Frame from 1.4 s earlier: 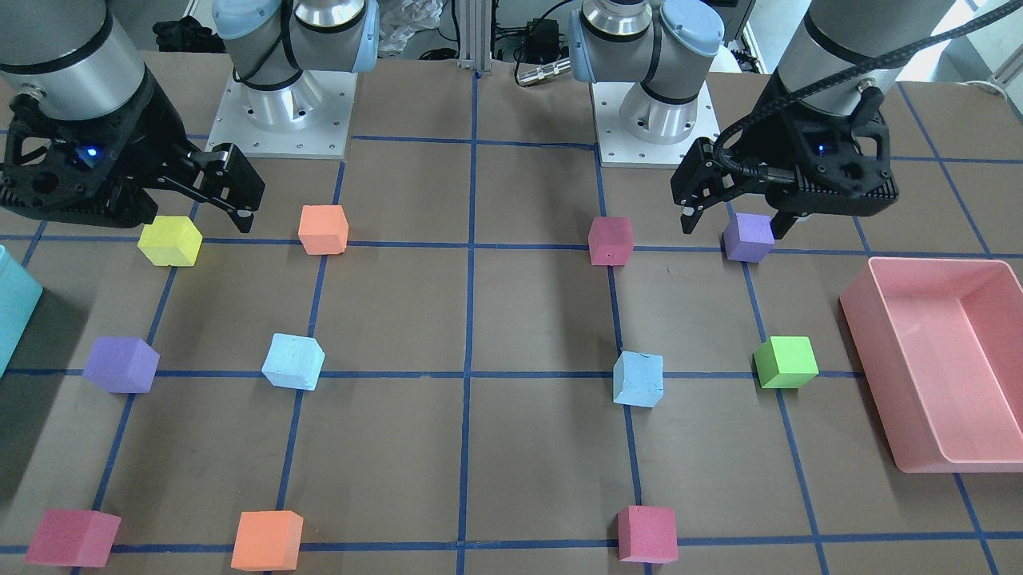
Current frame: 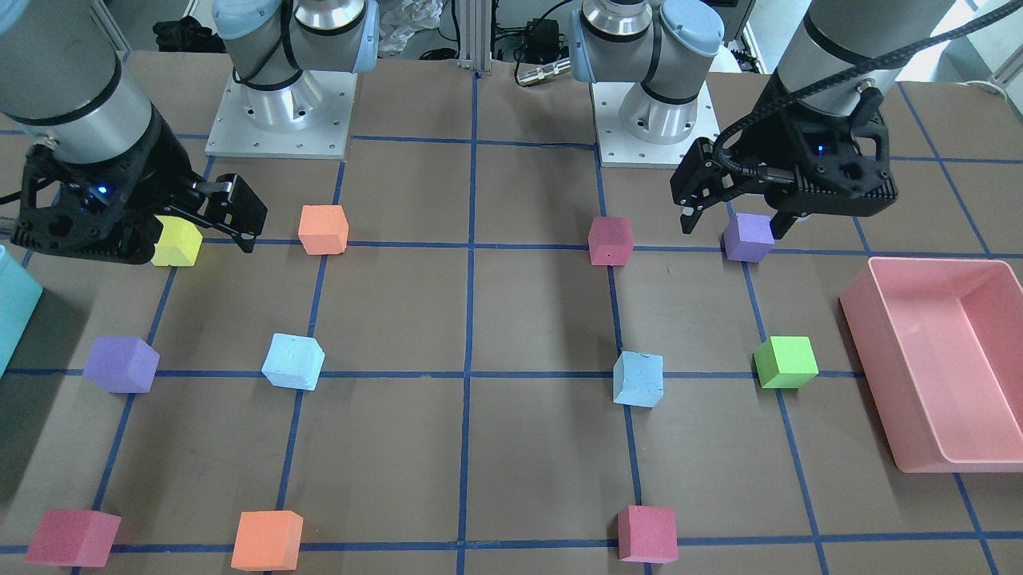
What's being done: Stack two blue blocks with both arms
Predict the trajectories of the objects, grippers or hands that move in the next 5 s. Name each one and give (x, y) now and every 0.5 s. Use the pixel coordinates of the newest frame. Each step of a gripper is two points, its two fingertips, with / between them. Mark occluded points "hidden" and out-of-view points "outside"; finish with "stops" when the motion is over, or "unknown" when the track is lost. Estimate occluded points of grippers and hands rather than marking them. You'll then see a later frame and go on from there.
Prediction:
light blue block: (292, 361) (292, 361) (292, 361) (293, 361) (295, 362) (297, 362) (336, 393) (382, 430) (410, 442) (437, 454) (454, 462)
light blue block: (638, 379) (638, 379) (638, 379) (638, 379) (638, 379) (638, 379) (638, 379) (638, 379) (638, 383) (639, 387) (623, 395)
robot's left gripper: (768, 234)/(686, 229) (756, 234)/(675, 228) (720, 295)/(647, 289) (688, 338)/(625, 333) (674, 364)/(615, 359) (669, 377)/(611, 372) (667, 377)/(610, 373) (666, 378)/(609, 373) (660, 388)/(617, 383) (657, 393)/(627, 389) (661, 401)/(630, 400)
robot's right gripper: (249, 246)/(163, 236) (266, 273)/(187, 264) (297, 331)/(231, 323) (312, 346)/(252, 336) (315, 362)/(257, 353) (315, 368)/(277, 362) (316, 387)/(279, 382) (409, 437)/(372, 434) (466, 455)/(430, 453) (472, 460)/(437, 457) (486, 460)/(422, 456)

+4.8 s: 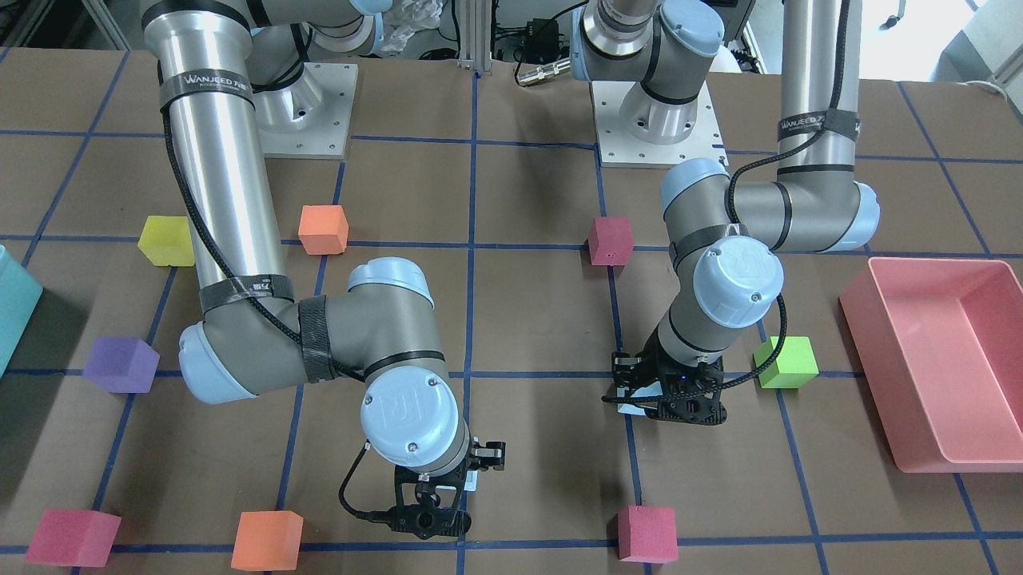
light blue block: (639, 390) (594, 405) (550, 420) (505, 436) (486, 440) (468, 444) (454, 447) stops
robot's left gripper: (659, 397)/(629, 395) (658, 409)/(626, 409) (610, 418)/(575, 419) (531, 437)/(495, 436) (481, 450)/(445, 448) (473, 455)/(438, 453) (477, 459)/(441, 457) (474, 457)/(438, 456) (479, 455)/(427, 455) (491, 449)/(417, 448) (603, 382)/(521, 377)
robot's right gripper: (483, 462)/(428, 458) (448, 449)/(377, 445) (287, 352)/(202, 356) (246, 274)/(158, 277) (260, 255)/(177, 258) (256, 250)/(171, 252) (253, 225)/(167, 223) (258, 216)/(173, 214) stops

